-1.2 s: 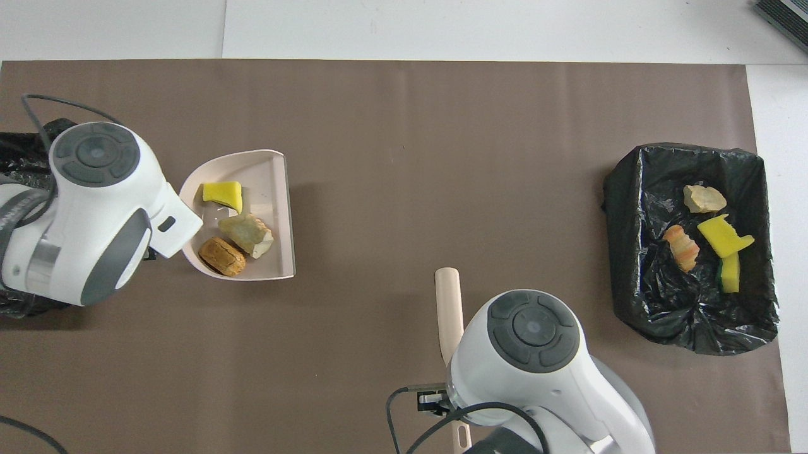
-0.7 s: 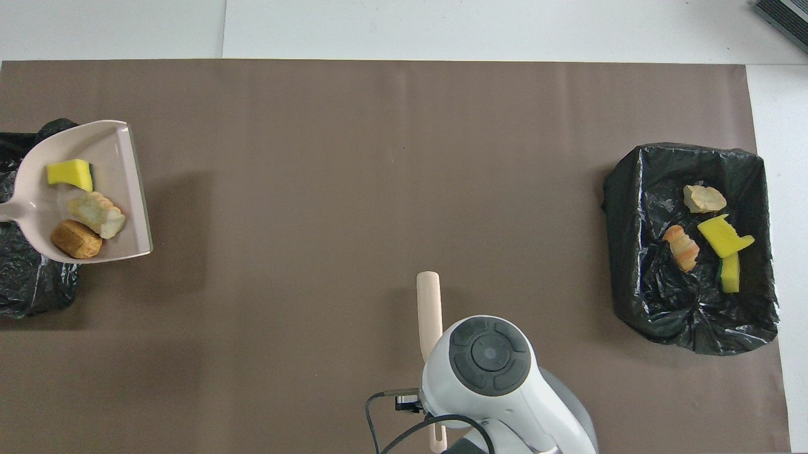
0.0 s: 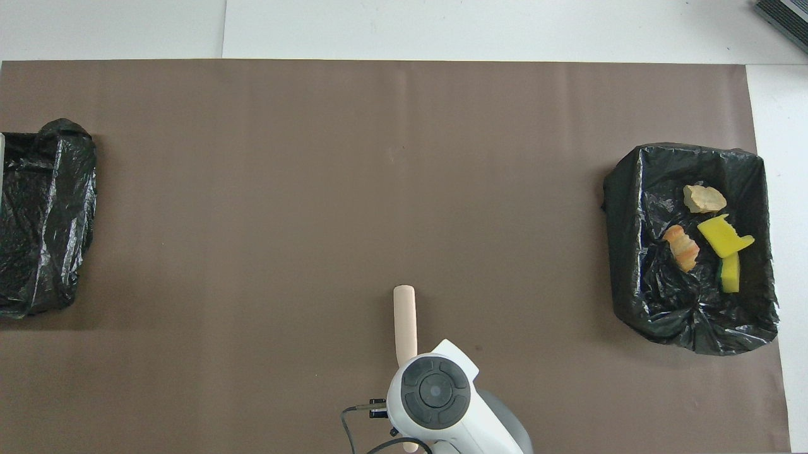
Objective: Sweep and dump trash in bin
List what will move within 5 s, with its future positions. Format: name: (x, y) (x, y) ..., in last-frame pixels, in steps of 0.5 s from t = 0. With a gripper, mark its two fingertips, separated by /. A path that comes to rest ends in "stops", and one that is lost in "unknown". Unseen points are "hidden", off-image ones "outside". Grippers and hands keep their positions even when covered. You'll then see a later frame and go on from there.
beige dustpan: (0, 179) hidden hidden hidden (1, 179) (93, 170) (224, 166) (302, 165) (372, 171) (401, 178) (413, 186)
robot's left gripper: outside outside outside outside outside outside (168, 221)/(153, 208) (303, 219)/(284, 216) (379, 217)/(362, 218) (410, 223)/(394, 223) (409, 235)/(393, 233)
robot's right gripper: (416, 408)/(402, 409) (414, 407)/(396, 407) (424, 398)/(373, 403) (467, 363)/(410, 370) (613, 307)/(554, 318) (703, 259)/(637, 264) (792, 224)/(718, 219) (789, 230)/(717, 225) (795, 231)/(723, 225) (805, 231)/(734, 225) (803, 232)/(733, 225)

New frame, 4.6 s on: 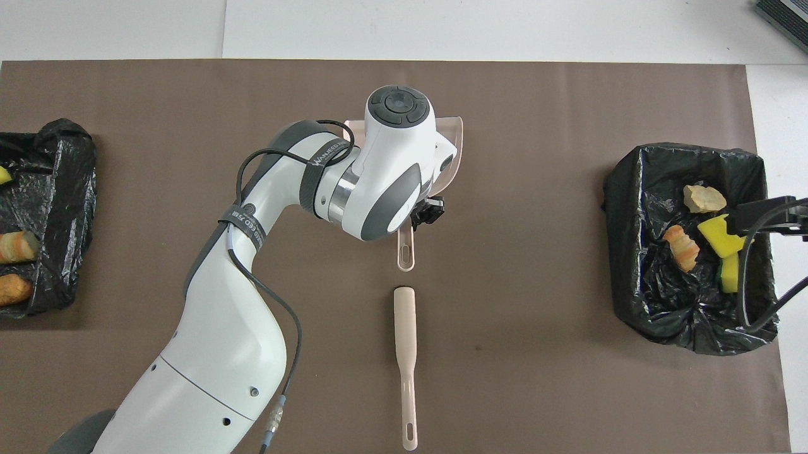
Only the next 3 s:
robot's left gripper: (411, 224)/(395, 224) (409, 236)/(393, 234) (397, 218)/(353, 215) (252, 205)/(189, 203) (103, 223)/(29, 214) (74, 234)/outside (69, 237)/outside

